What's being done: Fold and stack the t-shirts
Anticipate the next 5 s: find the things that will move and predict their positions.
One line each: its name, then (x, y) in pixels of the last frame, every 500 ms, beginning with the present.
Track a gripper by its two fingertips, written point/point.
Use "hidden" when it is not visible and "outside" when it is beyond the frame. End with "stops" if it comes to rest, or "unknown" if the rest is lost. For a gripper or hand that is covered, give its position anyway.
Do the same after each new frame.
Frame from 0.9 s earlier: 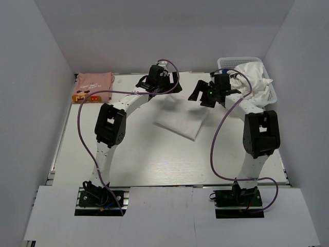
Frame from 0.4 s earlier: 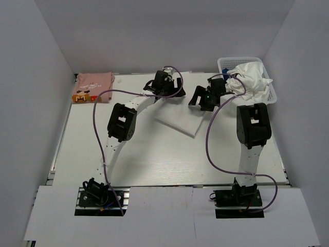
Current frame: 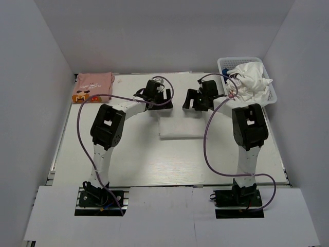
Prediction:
folded white t-shirt: (181, 124) (179, 125) (179, 125) (181, 125) (173, 121) (138, 100) (112, 89) (109, 85) (105, 81) (99, 81) (97, 84)
robot's left gripper: (158, 107)/(172, 106) (146, 107)/(161, 106) (152, 121)/(166, 121) (165, 122)/(166, 122) (158, 115)/(158, 115) (128, 88)/(128, 88) (104, 73)/(105, 73) (99, 69)/(99, 69) (92, 66)/(92, 66) (82, 71)/(82, 71) (70, 73)/(85, 77)
robot's right gripper: (183, 107)/(195, 109) (184, 104)/(198, 104) (197, 118)/(212, 119) (203, 125)/(219, 126) (209, 127)/(225, 129) (207, 130)/(223, 131) (203, 128)/(219, 129) (197, 126)/(212, 127) (191, 120)/(206, 120) (190, 116)/(204, 117) (190, 118)/(204, 119)

